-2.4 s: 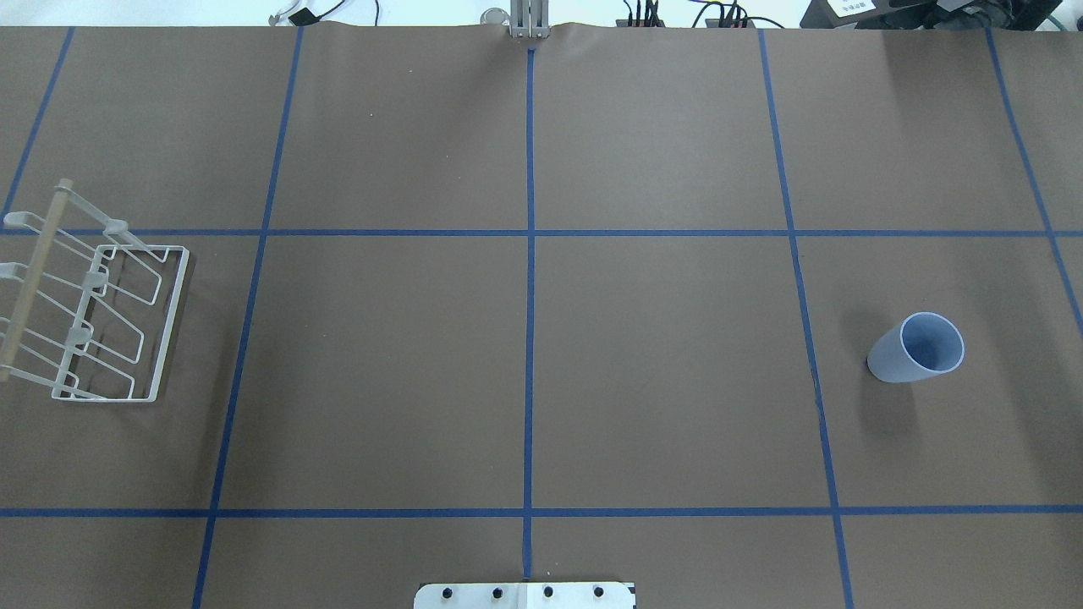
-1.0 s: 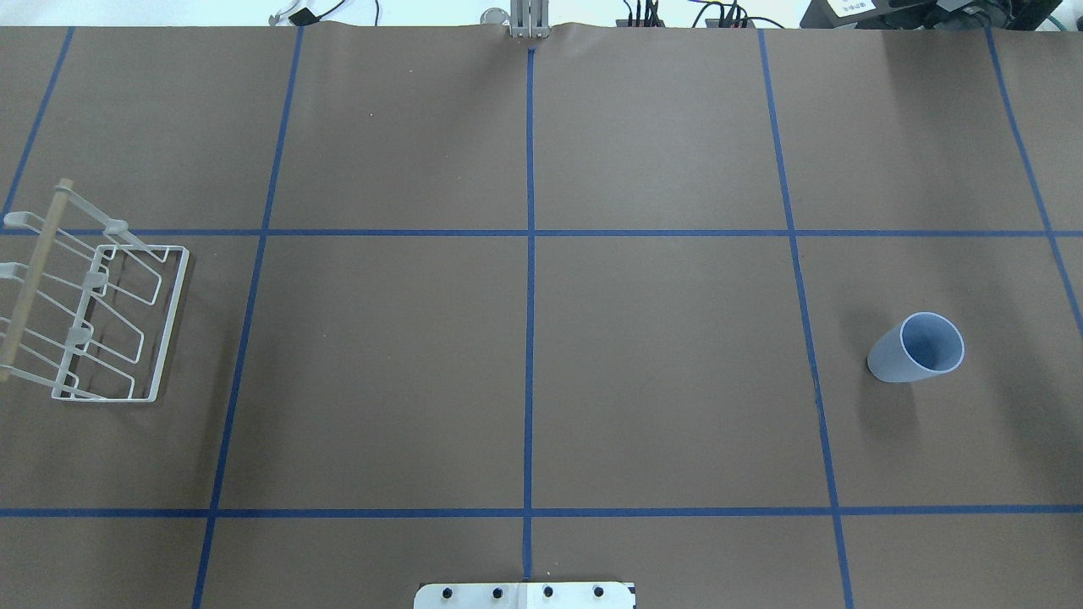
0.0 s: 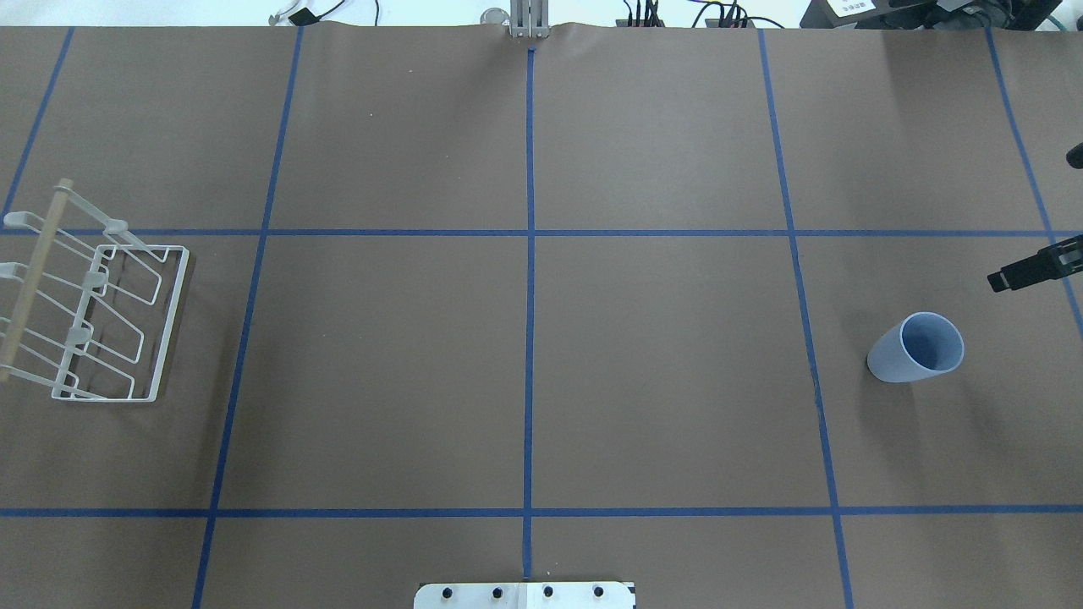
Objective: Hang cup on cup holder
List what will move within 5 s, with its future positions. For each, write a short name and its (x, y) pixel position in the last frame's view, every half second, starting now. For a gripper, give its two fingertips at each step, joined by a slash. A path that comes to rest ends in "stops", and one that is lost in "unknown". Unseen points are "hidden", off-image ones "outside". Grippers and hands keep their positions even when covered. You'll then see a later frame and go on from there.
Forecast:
light blue cup: (917, 348) (917, 348) (917, 348) (914, 352) (870, 312) (801, 246) (732, 236) (662, 231) (594, 246) (528, 306) (460, 332)
robot's left gripper: outside outside outside outside outside outside outside outside (14, 151)/(32, 147) (79, 156)/(76, 123) (181, 216)/(165, 156)
robot's right gripper: (992, 282)/(1050, 261) (956, 340)/(1011, 315) (940, 358)/(975, 339) (941, 349)/(947, 346) (913, 314)/(915, 312) (827, 240)/(829, 239) (757, 204)/(759, 203) (695, 217)/(697, 217) (631, 245)/(632, 246) (571, 305)/(572, 304) (502, 344)/(503, 344)

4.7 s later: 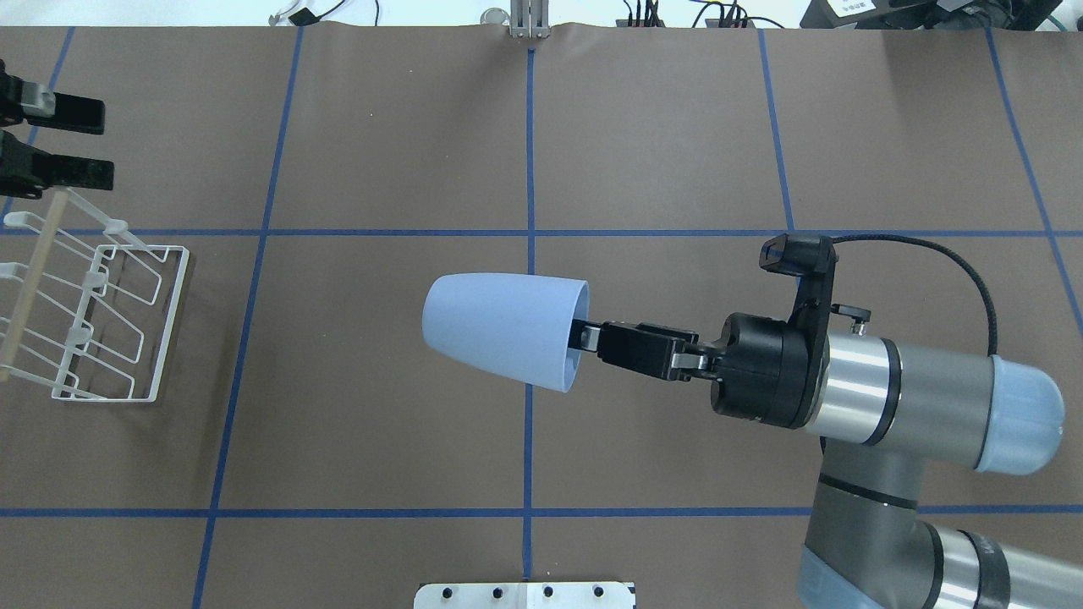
light blue cup: (508, 328) (439, 334) (425, 295) (410, 276) (395, 287) (383, 304) (380, 311) (376, 314) (365, 306) (352, 293) (307, 238)
robot's left gripper: (103, 165)/(94, 119) (209, 240)/(193, 181) (247, 277)/(233, 209) (283, 303)/(272, 231) (307, 321)/(295, 250) (327, 333)/(310, 262) (334, 324)/(318, 270) (332, 325)/(315, 275) (325, 327)/(307, 279) (313, 315)/(295, 267) (272, 256)/(261, 210)
robot's right gripper: (551, 326)/(552, 326) (485, 341)/(486, 341) (476, 297)/(477, 297) (460, 282)/(461, 282) (445, 289)/(446, 289) (435, 311)/(437, 310) (434, 313)/(435, 312) (436, 309)/(445, 307) (511, 299)/(524, 296) (608, 222)/(633, 232) (738, 149)/(774, 167)

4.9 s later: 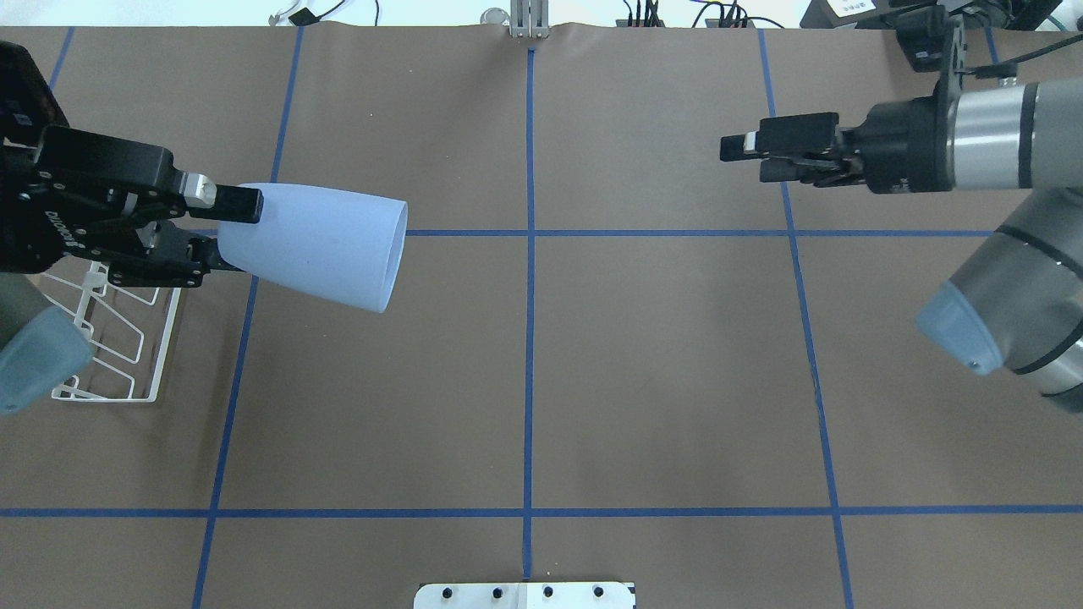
light blue cup: (316, 244) (241, 194) (194, 149) (152, 133) (124, 128) (97, 123) (70, 139) (74, 163) (78, 188) (84, 208) (96, 212)
robot's left gripper: (277, 261)/(264, 214) (204, 206)/(211, 170) (141, 154)/(155, 124) (97, 130)/(119, 109) (70, 123)/(96, 108) (44, 108)/(80, 106) (14, 117)/(59, 125) (4, 151)/(60, 165) (10, 166)/(67, 181) (29, 180)/(84, 195) (44, 184)/(98, 199)
robot's right gripper: (718, 154)/(754, 173) (878, 150)/(919, 158) (1010, 167)/(1062, 162) outside outside outside outside stops

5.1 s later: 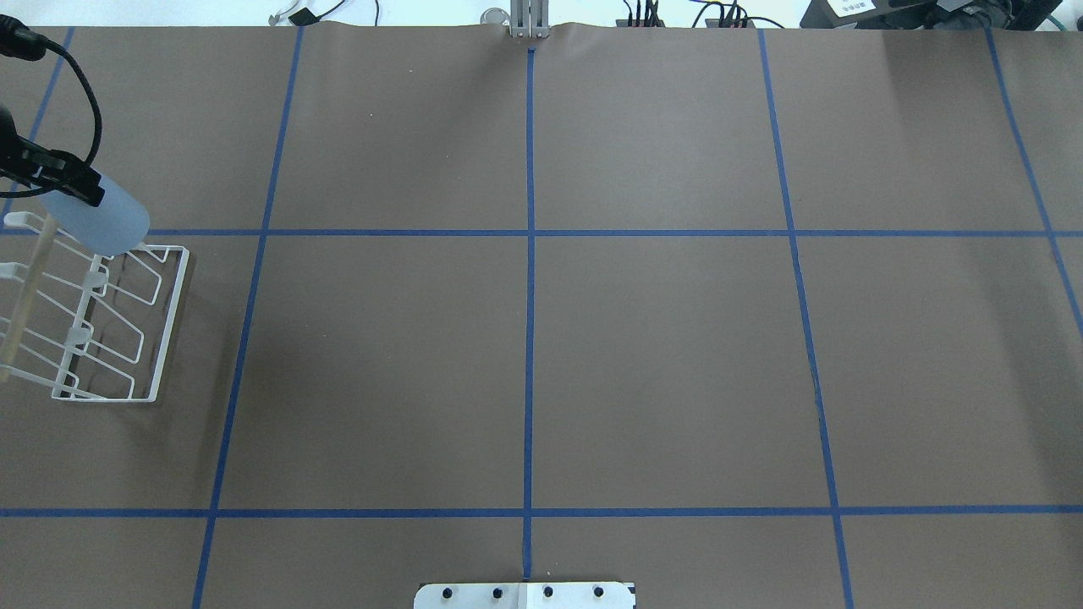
light blue cup: (98, 213) (112, 221) (125, 231) (139, 241) stops
robot's left gripper: (46, 183)/(100, 198) (63, 191)/(113, 206) (94, 205)/(141, 217) (101, 216)/(148, 228) (87, 212)/(154, 230) (31, 170)/(101, 192) outside outside outside outside outside

